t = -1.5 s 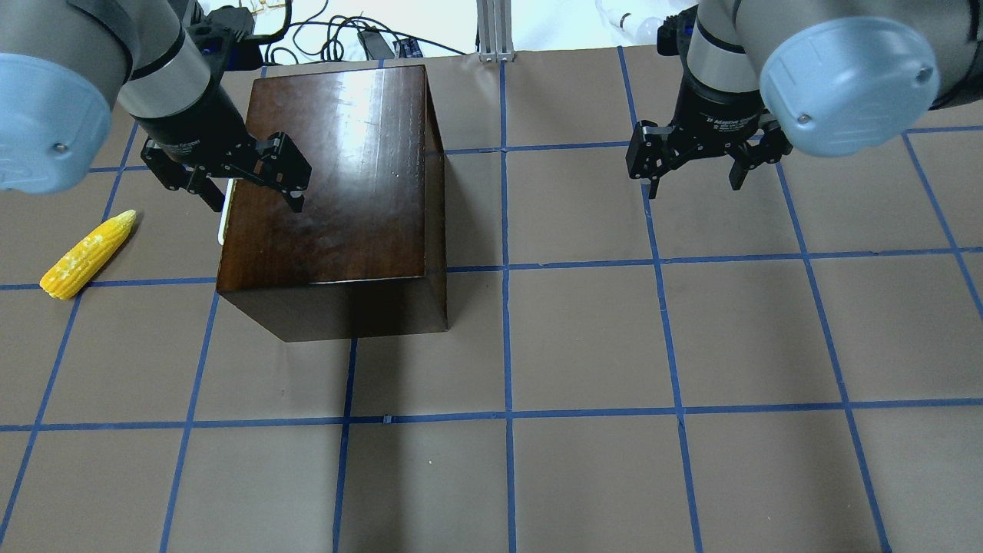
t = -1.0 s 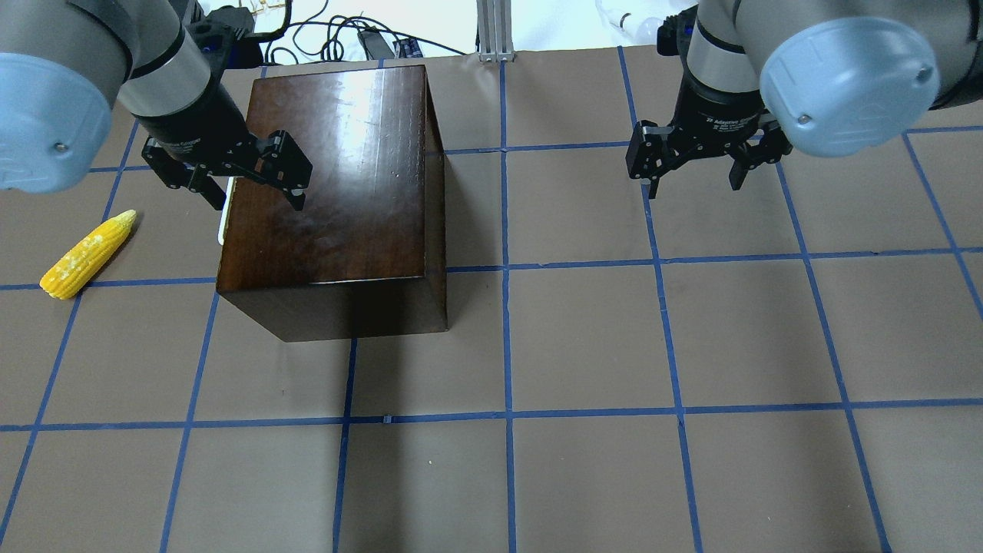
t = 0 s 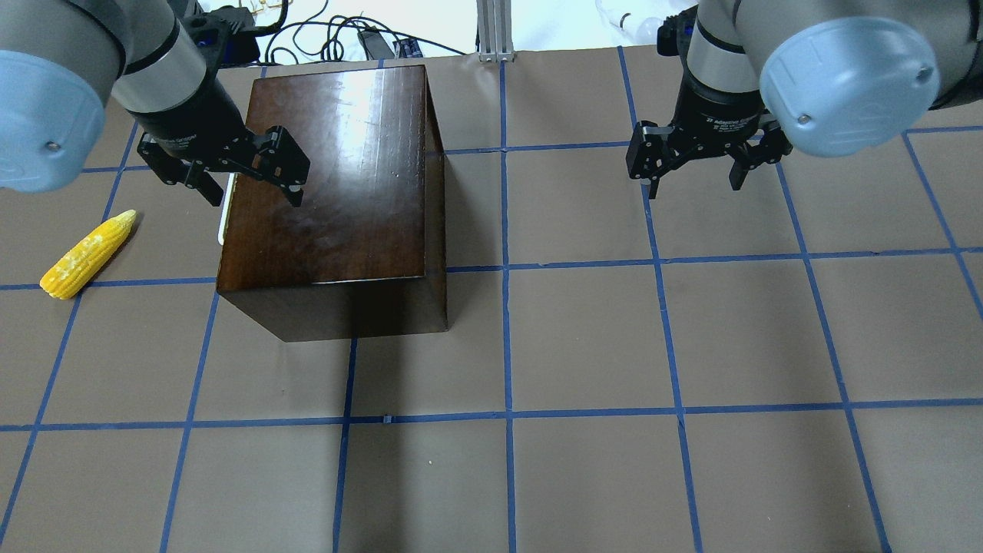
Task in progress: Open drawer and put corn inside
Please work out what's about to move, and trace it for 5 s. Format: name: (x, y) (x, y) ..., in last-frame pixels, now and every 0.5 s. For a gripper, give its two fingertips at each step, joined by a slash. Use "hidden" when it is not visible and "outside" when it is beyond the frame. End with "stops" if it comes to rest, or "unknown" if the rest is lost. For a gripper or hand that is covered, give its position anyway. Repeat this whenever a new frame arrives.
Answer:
robot's left gripper: (224, 200)/(297, 200) (228, 201)/(300, 201) (227, 201)/(299, 202) (225, 200)/(298, 200) (195, 185)/(268, 181) (129, 177)/(197, 167) (101, 182)/(159, 173) (147, 189)/(194, 180) (170, 201)/(213, 190) (186, 207)/(226, 194) (195, 211)/(233, 197)

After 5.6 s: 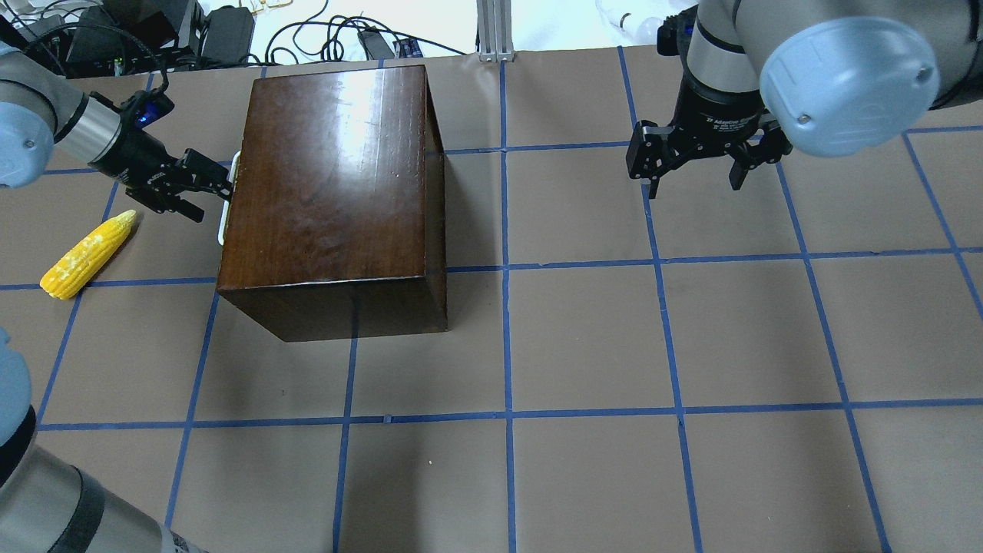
wooden drawer with white handle: (304, 201) (304, 201) (302, 201) (295, 201) (285, 202) (275, 203) (265, 204) (255, 204) (244, 206) (237, 206) (232, 207)
robot's left gripper: (205, 217)/(241, 202) (210, 226)/(246, 211) (208, 226)/(244, 211) (194, 225)/(229, 211) (185, 221)/(221, 208) (179, 222)/(215, 210) (165, 223)/(201, 212) (154, 223)/(190, 213) (142, 221)/(179, 212) (134, 219)/(170, 212) (126, 218)/(163, 213)

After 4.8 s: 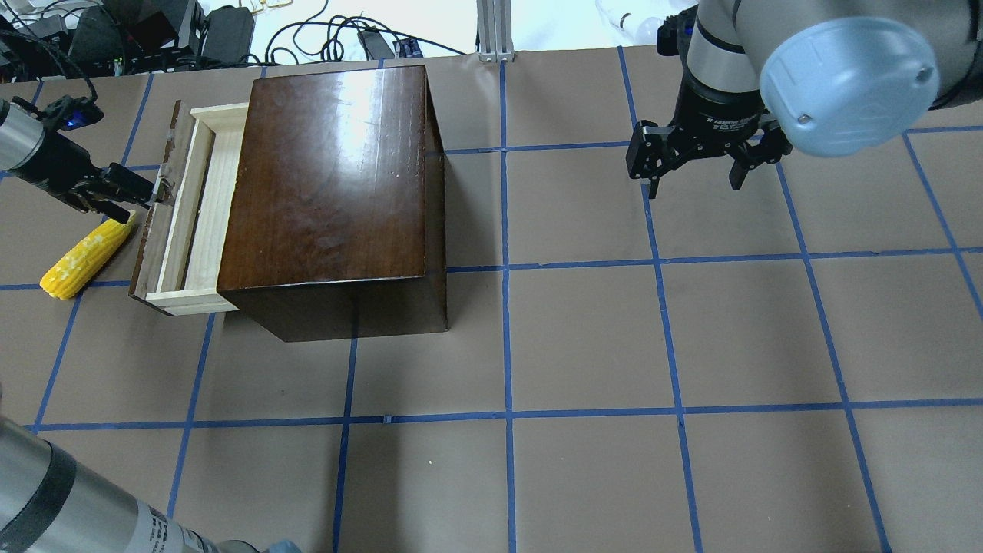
yellow corn cob: (89, 255) (89, 255) (89, 255) (89, 255) (89, 255) (89, 255) (88, 255) (78, 251) (60, 225) (42, 175) (73, 159)
robot's left gripper: (128, 219)/(165, 212) (124, 218)/(161, 213) (94, 209)/(134, 203) (34, 209)/(75, 213) (45, 224)/(79, 241) (60, 243)/(91, 265) (65, 251)/(94, 272) (63, 259)/(74, 267) (37, 231)/(48, 236) (30, 183)/(43, 185) (73, 155)/(86, 155)

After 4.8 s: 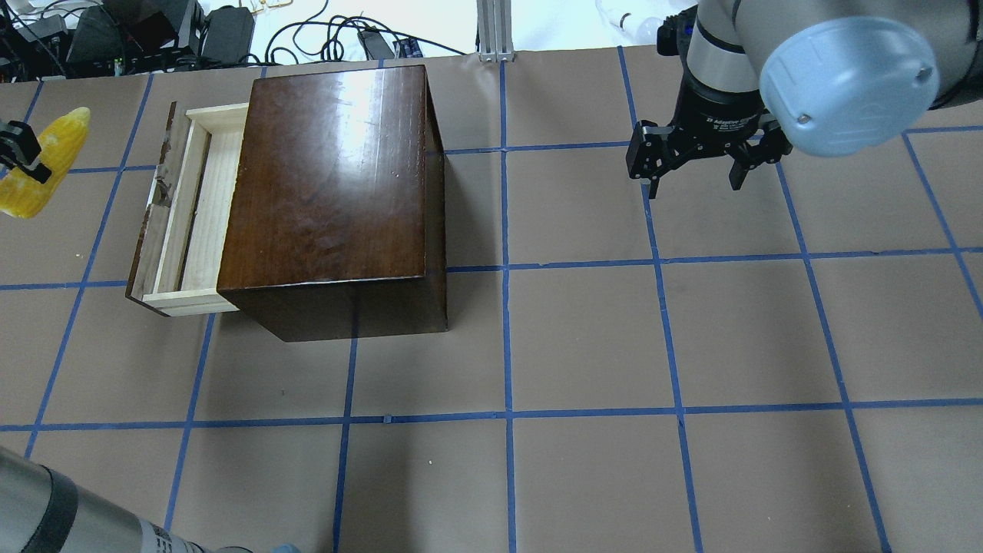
yellow corn cob: (43, 164) (123, 150) (165, 168) (193, 183) (206, 189) stops
robot's left gripper: (50, 163)/(63, 164) (115, 158)/(129, 157) (165, 178)/(178, 175) (189, 195)/(201, 192) (202, 201)/(214, 199) (206, 204)/(223, 200) (184, 197)/(235, 186) (168, 182)/(223, 171) (147, 150)/(210, 143) (205, 133)/(274, 133) (230, 165)/(301, 165)

